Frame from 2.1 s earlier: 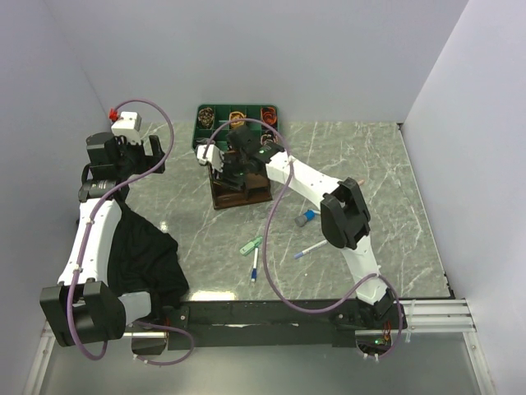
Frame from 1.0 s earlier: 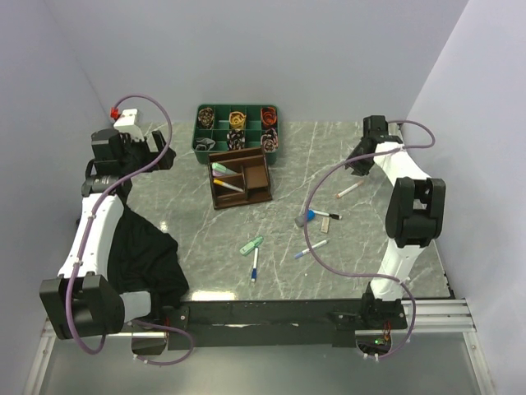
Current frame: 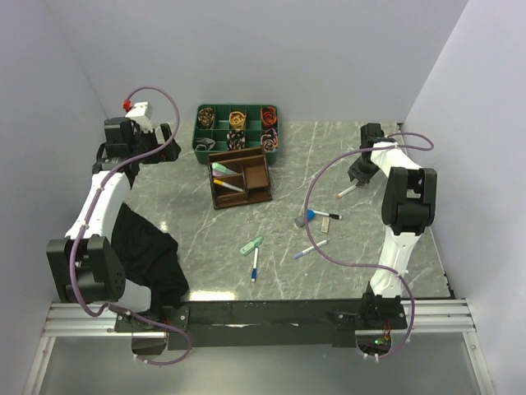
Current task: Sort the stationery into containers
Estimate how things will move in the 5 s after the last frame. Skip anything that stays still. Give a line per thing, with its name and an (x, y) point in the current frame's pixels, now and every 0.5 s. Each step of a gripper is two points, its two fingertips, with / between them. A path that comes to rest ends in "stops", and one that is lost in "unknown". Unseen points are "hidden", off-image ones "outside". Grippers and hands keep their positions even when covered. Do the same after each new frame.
white pen with peach cap: (349, 189) (349, 190) (333, 174) (286, 159) (247, 177) (231, 177) (228, 180) (228, 184) (228, 188) stops
robot's left gripper: (154, 150)/(180, 148) (158, 147)/(184, 146) (159, 143)/(185, 142) (150, 137)/(178, 138) (134, 148)/(163, 147) (133, 156)/(162, 154) (133, 157)/(162, 155) (134, 156)/(162, 153) (136, 156)/(163, 153) (137, 153)/(164, 151) (183, 163)/(207, 173)
robot's right gripper: (353, 181)/(358, 185) (354, 187)/(354, 187) (333, 169)/(333, 169) (279, 154)/(279, 154) (238, 170)/(238, 170) (224, 175)/(224, 175) (220, 176)/(220, 176) (224, 181)/(224, 181) (226, 187)/(227, 180) (231, 179)/(234, 169) (288, 178)/(296, 177)

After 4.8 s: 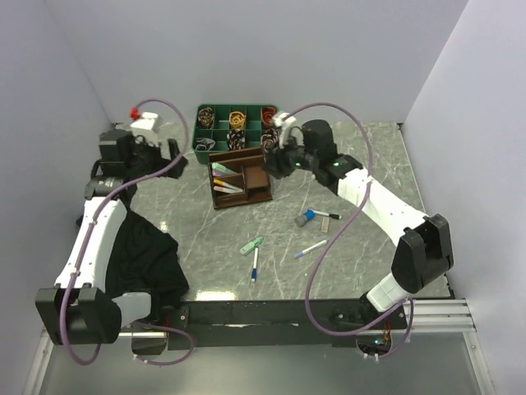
white pen with light blue cap: (311, 249) (311, 249) (311, 249) (311, 249) (311, 249) (311, 249) (274, 205) (239, 184) (225, 180) (227, 182) (228, 184)
robot's left gripper: (161, 155)/(187, 161) (199, 169)/(221, 182) (208, 163)/(228, 181) (194, 158)/(216, 175) (188, 162)/(211, 177) (182, 164)/(206, 177) (176, 160)/(201, 173) (162, 162)/(188, 170) (160, 166)/(186, 173) stops
robot's right gripper: (262, 167)/(269, 161) (308, 196)/(315, 197) (297, 223)/(300, 216) (307, 243)/(303, 236) (302, 254)/(297, 248) (305, 257)/(303, 254) (264, 205)/(264, 205) (227, 180)/(227, 180) (217, 176)/(217, 176) (217, 180)/(217, 180) (222, 183)/(222, 183)

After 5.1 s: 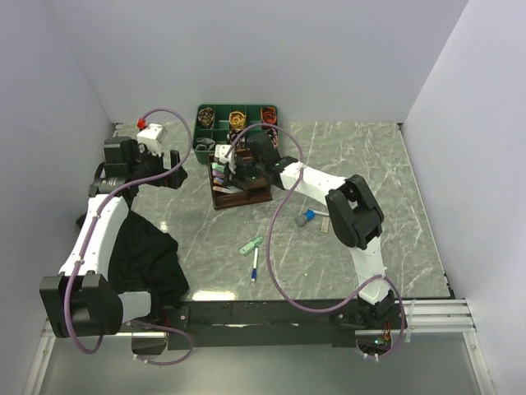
robot's left gripper: (161, 168)/(186, 174) (162, 167)/(187, 172) (164, 149)/(190, 159) (195, 164)/(217, 178) (166, 158)/(193, 167) (148, 153)/(177, 160) (145, 160)/(174, 166) (149, 165)/(177, 171) (151, 170)/(179, 176) (152, 172)/(180, 177) (153, 174)/(180, 180)
robot's right gripper: (222, 183)/(222, 183) (226, 193)/(227, 185) (239, 185)/(240, 176) (290, 192)/(293, 186) (264, 236)/(255, 229) (259, 265)/(253, 263) (261, 271)/(254, 269) (254, 269)/(248, 268) (250, 270)/(241, 268) (246, 271)/(238, 269) (251, 276)/(243, 275)

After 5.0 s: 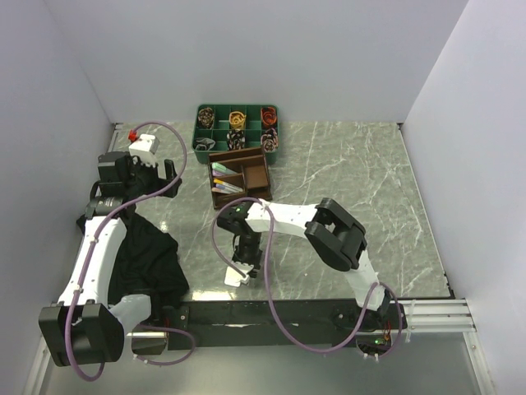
robot's left gripper: (153, 174)/(180, 179) (154, 170)/(181, 176) (145, 154)/(174, 158) (142, 153)/(170, 156) (140, 147)/(168, 151) (142, 148)/(170, 151) (142, 145)/(170, 148) (139, 143)/(168, 147) (181, 130)/(205, 146) (300, 138)/(304, 163) (331, 182)/(329, 202)
robot's right gripper: (250, 277)/(243, 275) (223, 256)/(223, 256) (215, 176)/(215, 175) (213, 168)/(213, 167) (218, 173)/(218, 171) (218, 172)/(218, 171) (220, 176)/(220, 174) (223, 184)/(223, 176) (244, 149)/(249, 138) (342, 157)/(352, 157) (356, 198)/(363, 197)

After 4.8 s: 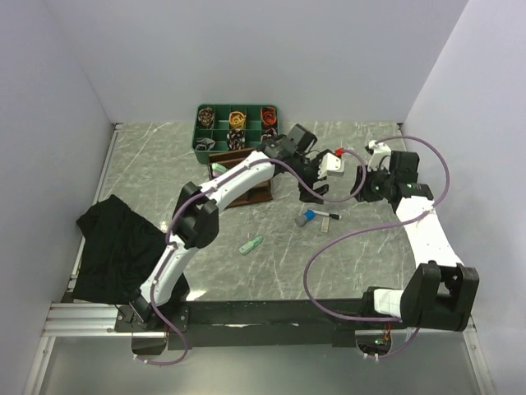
white marker with black cap: (327, 215) (327, 215) (327, 215) hidden hidden hidden (226, 145) (228, 165) (235, 156) (241, 140) (235, 131)
blue and grey glue stick: (305, 218) (305, 218) (305, 218) (304, 232) (301, 253) (304, 273) (310, 289) (311, 290) (309, 279) (308, 269) (308, 258)
robot's left gripper: (325, 180)/(323, 203) (336, 198)/(336, 215) (334, 207)/(334, 220) (336, 213)/(337, 218) (325, 199)/(325, 199) (271, 116)/(271, 116) (238, 129)/(238, 129) (237, 154)/(237, 154) (246, 158)/(247, 158) (248, 129)/(248, 129) (242, 117)/(242, 117)
robot's right gripper: (351, 192)/(359, 191) (371, 203)/(379, 203) (371, 204)/(378, 204) (371, 205)/(379, 205) (373, 203)/(380, 203) (354, 190)/(358, 189) (323, 247)/(323, 245) (328, 246)/(328, 242) (301, 206)/(303, 203) (263, 151)/(265, 150) (239, 139)/(241, 136)

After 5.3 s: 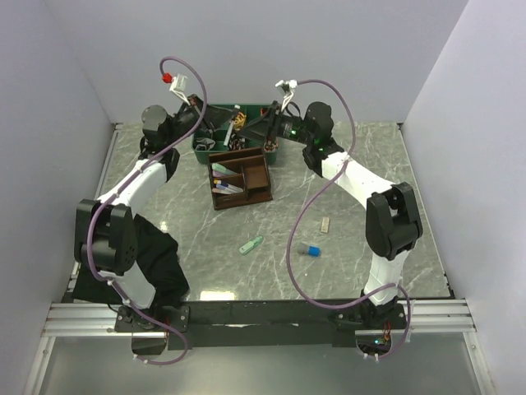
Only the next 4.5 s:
white marker with black cap: (231, 126) (229, 125) (228, 126) (229, 132) (235, 168) (236, 177) (241, 180) (272, 164) (311, 171) (313, 172)
blue and grey glue stick: (309, 250) (312, 240) (315, 231) stops
robot's left gripper: (236, 112)/(236, 112) (234, 112)/(234, 112) (233, 112)/(233, 112) (214, 111)/(223, 109) (162, 100)/(173, 97) (182, 123)/(194, 123) (177, 123)/(189, 124) (222, 110)/(228, 121) (270, 159)/(269, 169) (264, 166)/(263, 175)
robot's right gripper: (236, 132)/(239, 129) (226, 128)/(229, 126) (225, 123)/(227, 122) (225, 130)/(225, 130) (231, 164)/(231, 163) (233, 170)/(233, 170) (229, 181)/(229, 181) (269, 152)/(269, 152) (303, 164)/(303, 164) (307, 163)/(307, 162)

